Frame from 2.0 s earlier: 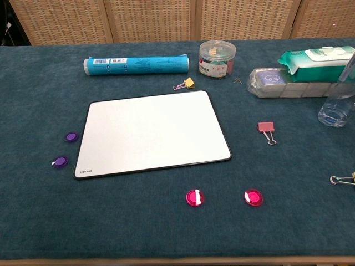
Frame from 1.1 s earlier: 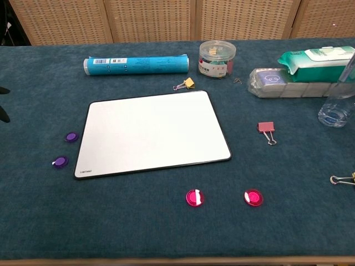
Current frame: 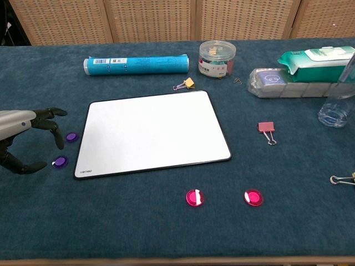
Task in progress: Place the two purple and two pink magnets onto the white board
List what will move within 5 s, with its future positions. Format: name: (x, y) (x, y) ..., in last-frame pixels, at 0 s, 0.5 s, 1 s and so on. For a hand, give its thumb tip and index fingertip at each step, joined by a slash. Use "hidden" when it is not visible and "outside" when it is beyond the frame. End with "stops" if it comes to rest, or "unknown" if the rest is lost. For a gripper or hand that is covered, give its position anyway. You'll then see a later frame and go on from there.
purple round magnet: (60, 162) (60, 162) (60, 162) (60, 159) (60, 149) (83, 130) (102, 137) (108, 144) stops
left robot hand: (46, 163)/(62, 149) (52, 165)/(66, 150) (55, 169)/(69, 155) (57, 167)/(68, 154) (58, 158)/(68, 144) (81, 138)/(91, 125) (98, 145)/(109, 133) (95, 151)/(112, 125) (66, 138)/(78, 120) (69, 142)/(81, 126) (73, 144)/(83, 131)

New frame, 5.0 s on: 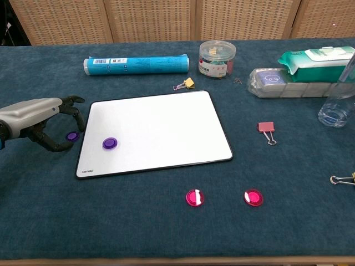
purple round magnet: (73, 136) (71, 135) (70, 127) (84, 115) (104, 118) (107, 123) stops
left robot hand: (73, 144)/(83, 131) (72, 142)/(80, 132) (71, 133)/(78, 124) (85, 121)/(92, 112) (105, 123)/(113, 109) (97, 124)/(112, 86) (43, 113)/(56, 53) outside outside outside outside
right robot hand: outside outside outside outside outside outside outside outside (294, 173)/(262, 126) (242, 199)/(217, 158) (251, 209)/(226, 170)

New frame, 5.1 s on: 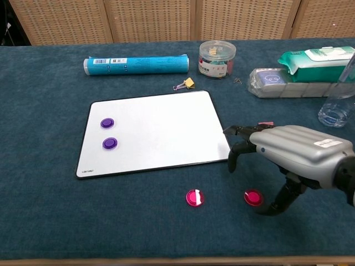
pink round magnet: (254, 197) (254, 197) (254, 197) (254, 197) (257, 201) (250, 188) (209, 143) (182, 134) (177, 140) stops
right robot hand: (257, 211)/(231, 171) (256, 209)/(234, 177) (255, 210)/(237, 183) (255, 210)/(240, 185) (257, 212)/(249, 193) (250, 199)/(242, 181) (207, 153)/(202, 137) (179, 143)/(176, 128) (175, 147)/(168, 128) (176, 144)/(161, 112) (196, 202)/(173, 160)

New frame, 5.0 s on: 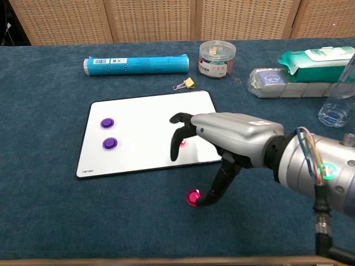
pink round magnet: (195, 198) (195, 198) (193, 196) (192, 196) (185, 186) (175, 136) (172, 114) (176, 110) (179, 115) (178, 117) (175, 120)
right robot hand: (196, 202)/(173, 160) (186, 205)/(173, 180) (195, 208)/(184, 185) (194, 206)/(187, 189) (186, 194)/(180, 178) (175, 144)/(171, 130) (172, 120)/(169, 108) (175, 116)/(173, 105) (178, 121)/(177, 110) (177, 125)/(175, 109) (174, 128)/(169, 101)

